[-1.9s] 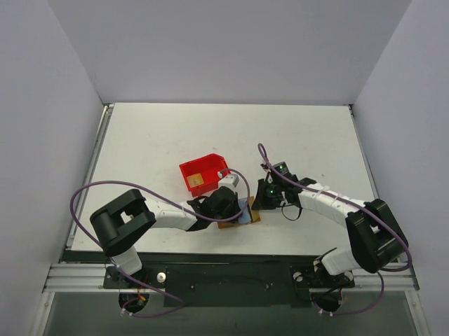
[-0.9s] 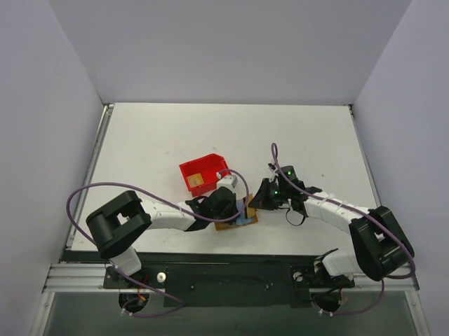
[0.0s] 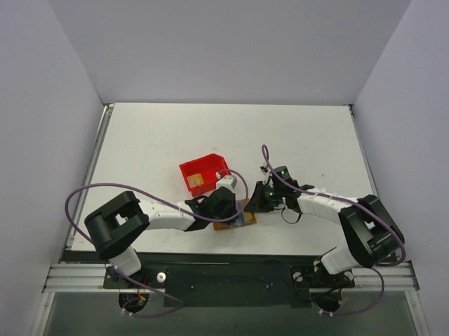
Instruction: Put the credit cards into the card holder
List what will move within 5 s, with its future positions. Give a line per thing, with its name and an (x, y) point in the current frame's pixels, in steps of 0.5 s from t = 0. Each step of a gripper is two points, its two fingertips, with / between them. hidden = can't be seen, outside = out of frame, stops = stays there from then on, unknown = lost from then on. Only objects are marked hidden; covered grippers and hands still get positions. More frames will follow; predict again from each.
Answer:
orange card holder: (235, 217) (231, 216) (230, 216) (227, 219) (226, 221) (227, 222) (230, 223) stops
gold card with black stripe: (246, 210) (242, 209) (236, 211) (227, 215) (223, 217) (228, 213) (235, 213) (235, 217) (232, 219) stops
robot's left gripper: (237, 215)/(237, 215) (232, 209)/(232, 209) (212, 205)/(212, 205) (205, 209)/(205, 209) (205, 217)/(205, 217) (211, 214)/(211, 214) (211, 215)/(211, 215) (210, 222)/(210, 222) stops
robot's right gripper: (244, 210)/(244, 210) (241, 209)/(241, 209) (233, 211)/(233, 211) (224, 215)/(224, 215) (222, 216)/(222, 216) (227, 210)/(227, 210) (236, 214)/(236, 214) (235, 215)/(235, 215) (231, 219)/(231, 219) stops

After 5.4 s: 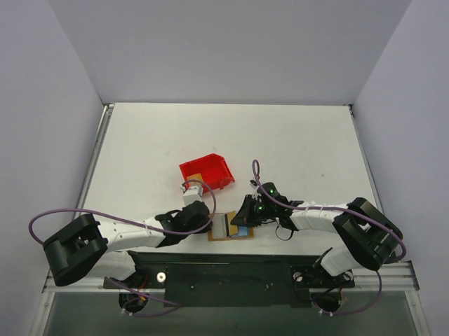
gold card with black stripe: (232, 223) (230, 224) (227, 225) (227, 226) (227, 226) (225, 226) (221, 227) stops
robot's right gripper: (231, 224)/(231, 224) (231, 224)/(231, 224) (226, 224)/(226, 224) (224, 225)/(230, 226) (230, 229)/(235, 228) (225, 228)/(229, 228) (218, 230)/(222, 230) (219, 229)/(225, 229) (221, 227)/(228, 227) (226, 227)/(227, 226) (237, 220)/(237, 220)

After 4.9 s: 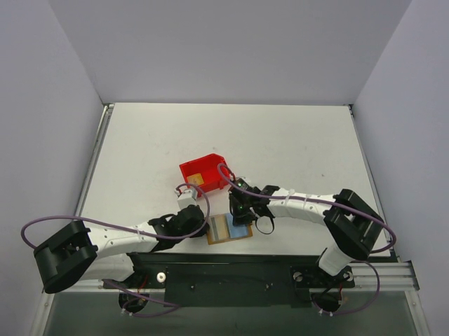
robot's right gripper: (234, 223)/(234, 223) (229, 218)/(229, 218) (226, 224)/(226, 224) stops

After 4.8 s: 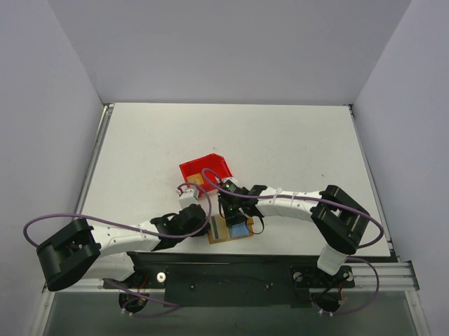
robot's left gripper: (208, 226)/(208, 226) (208, 226)/(208, 226) (208, 226)/(208, 226) (208, 226)/(208, 226) (208, 226)/(208, 226) (208, 226)/(208, 226) (206, 227)/(206, 227) (199, 231)/(200, 230) (193, 215)/(197, 214) (171, 181)/(181, 176) (182, 183)/(192, 178)
robot's right gripper: (227, 224)/(227, 224) (222, 227)/(222, 227) (228, 225)/(228, 225) (230, 224)/(230, 224) (227, 225)/(227, 225) (222, 226)/(222, 226) (225, 225)/(225, 225) (225, 225)/(225, 225) (232, 203)/(234, 203) (235, 195)/(238, 194) (239, 195)/(242, 195)

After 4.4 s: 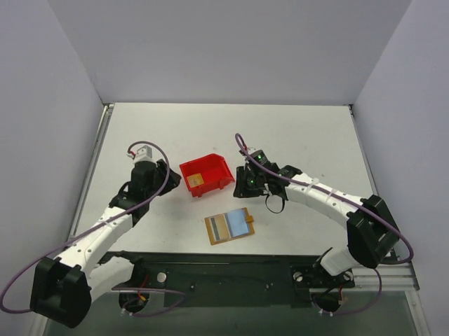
red plastic bin: (206, 175) (208, 176) (209, 176) (210, 177) (210, 179) (210, 181) (211, 184) (211, 185) (212, 184) (210, 185) (206, 188)
gold credit card: (196, 180) (199, 179) (202, 179) (201, 180) (201, 182) (200, 184) (200, 187) (199, 188) (199, 188) (198, 190) (196, 194)
robot's left gripper: (170, 182)/(180, 176) (181, 183)/(192, 178) (185, 183)/(191, 180) (188, 181)/(191, 180) (191, 189)/(194, 188) (187, 190)/(191, 189) (186, 191)/(189, 191) (187, 190)/(191, 189) (187, 191)/(191, 190) (181, 190)/(184, 188) (180, 197)/(183, 195)
robot's right gripper: (235, 195)/(237, 194) (239, 195)/(242, 195) (241, 196)/(244, 195) (243, 194)/(246, 193) (237, 190)/(240, 189) (220, 199)/(223, 197) (213, 191)/(217, 189) (206, 189)/(211, 186) (203, 189)/(209, 186) (207, 188)/(213, 185) (217, 185)/(224, 182)

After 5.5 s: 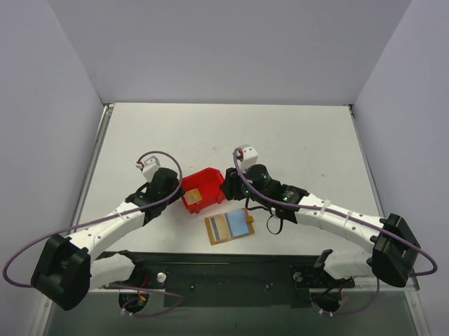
robot's left gripper: (171, 194)/(181, 187) (181, 192)/(186, 189) (182, 192)/(184, 190) (179, 190)/(183, 189) (181, 190)/(185, 189) (179, 189)/(183, 188) (182, 190)/(186, 189) stops
robot's right gripper: (221, 186)/(228, 184) (227, 186)/(234, 184) (226, 189)/(233, 186) (211, 189)/(217, 185) (204, 195)/(209, 191) (201, 195)/(207, 191) (199, 196)/(206, 192) (198, 196)/(204, 192) (194, 196)/(200, 192) (195, 195)/(201, 191) (192, 197)/(198, 193)

